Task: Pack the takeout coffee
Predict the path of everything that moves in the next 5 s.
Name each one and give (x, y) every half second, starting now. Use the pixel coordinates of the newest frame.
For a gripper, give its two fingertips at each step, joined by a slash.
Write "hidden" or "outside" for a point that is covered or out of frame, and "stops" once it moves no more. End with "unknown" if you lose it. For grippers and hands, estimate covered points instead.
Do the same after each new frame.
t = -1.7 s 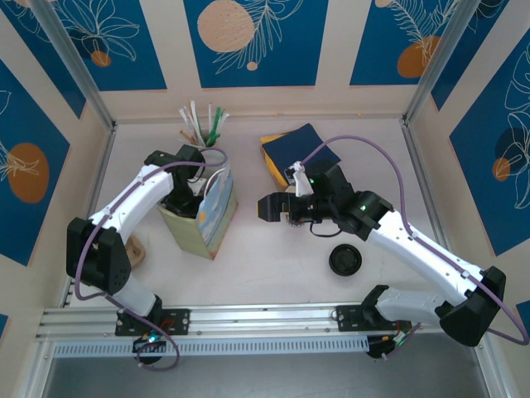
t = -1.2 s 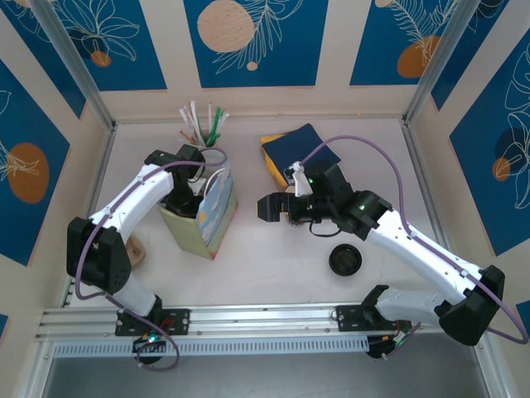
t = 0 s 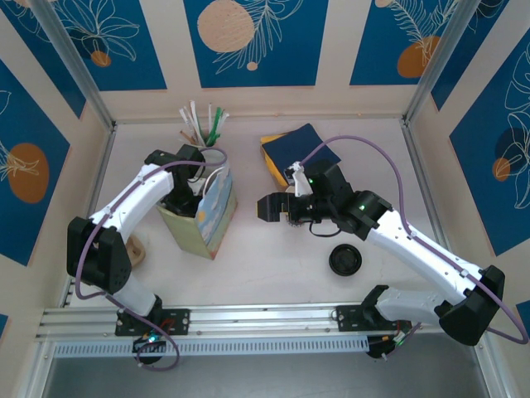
robot's right gripper: (258, 210)/(282, 209) (258, 210)/(282, 209) (258, 210)/(282, 209) (258, 210)/(282, 209) (258, 210)/(282, 209) (258, 210)/(282, 209) (258, 210)/(282, 209) (259, 208)/(284, 207) (266, 203)/(291, 203) stops

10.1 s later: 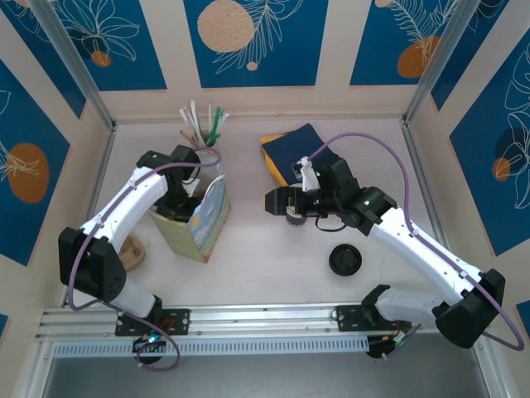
green and blue paper bag: (193, 208) (192, 209) (191, 209) (191, 209) (190, 209) (189, 208) (187, 207) (157, 211) (149, 212) stops
coffee cup with black lid: (189, 226) (188, 227) (188, 227) (188, 227) (187, 227) (188, 228) (188, 228) (157, 227) (150, 229) stops
brown pulp cup carrier: hidden hidden hidden hidden hidden hidden (191, 216) hidden (153, 220) stops
robot's left gripper: (174, 222)/(201, 224) (173, 219)/(200, 221) (172, 216)/(198, 218) (171, 216)/(198, 218) (169, 213)/(196, 215) (172, 205)/(191, 206) (168, 181)/(189, 180) (160, 167)/(186, 164) (157, 169)/(184, 166) (149, 174)/(177, 171) (148, 176)/(178, 172)
robot's right gripper: (266, 203)/(290, 203) (266, 203)/(290, 204) (265, 204)/(289, 204) (265, 204)/(289, 204) (265, 204)/(289, 204) (264, 205)/(288, 205) (263, 206)/(287, 206) (263, 197)/(288, 197) (261, 198)/(285, 198) (257, 196)/(281, 195) (255, 198)/(280, 197)

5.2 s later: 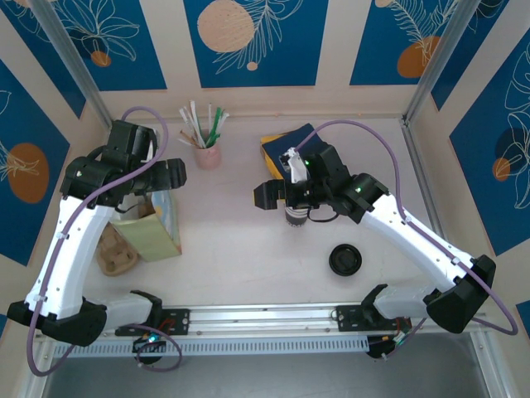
green and blue paper bag: (149, 211) (149, 211) (149, 211) (151, 210) (168, 208) (191, 205) (204, 203) stops
coffee cup with black lid: (150, 229) (150, 229) hidden hidden hidden hidden (208, 223) stops
brown pulp cup carrier: (153, 220) (153, 220) (153, 220) (155, 219) (172, 218) (196, 216) (210, 215) stops
robot's left gripper: (146, 176)/(177, 172) (137, 184)/(163, 181) (148, 195)/(159, 194) (163, 193)/(164, 193) (178, 189)/(178, 189) (209, 191)/(209, 191) (206, 192)/(221, 192) (194, 187)/(226, 187) (179, 167)/(217, 165) (150, 150)/(188, 143) (150, 131)/(178, 123)
robot's right gripper: (255, 199)/(280, 197) (255, 199)/(280, 198) (256, 200)/(280, 198) (256, 200)/(280, 198) (255, 200)/(280, 198) (255, 200)/(280, 198) (256, 201)/(281, 199) (257, 201)/(281, 200) (260, 198)/(284, 197) (267, 184)/(292, 185) (258, 162)/(282, 165)

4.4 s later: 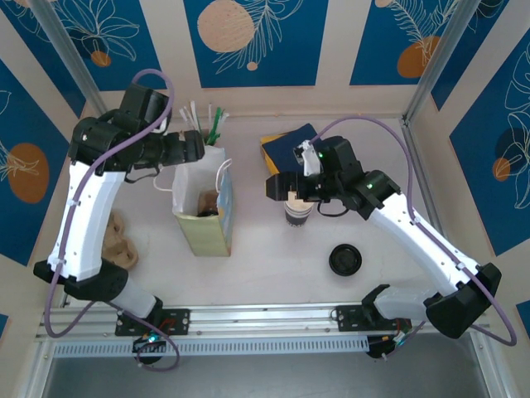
pink cup of straws: (207, 153) (207, 153) (207, 153) (207, 153) (207, 153) (214, 153) (232, 157) (238, 158) stops
green wrapped straw: (214, 134) (214, 134) (214, 134) (214, 134) (214, 134) (221, 135) (238, 138) (243, 140) stops
robot's left gripper: (157, 155)/(195, 148) (145, 134)/(175, 125) (161, 127)/(186, 119) (150, 138)/(162, 127) (171, 152)/(178, 143) (191, 150)/(197, 142) (210, 151)/(217, 144) (200, 149)/(210, 138) (171, 134)/(184, 122) (160, 130)/(174, 117) (157, 131)/(172, 118)
robot's right gripper: (267, 189)/(292, 189) (260, 166)/(284, 168) (246, 146)/(266, 150) (227, 126)/(244, 129) (226, 124)/(243, 128) (233, 125)/(249, 130) (243, 126)/(258, 130) (248, 129)/(261, 133) (249, 139)/(256, 141) (249, 143)/(253, 144) (251, 142)/(251, 142)

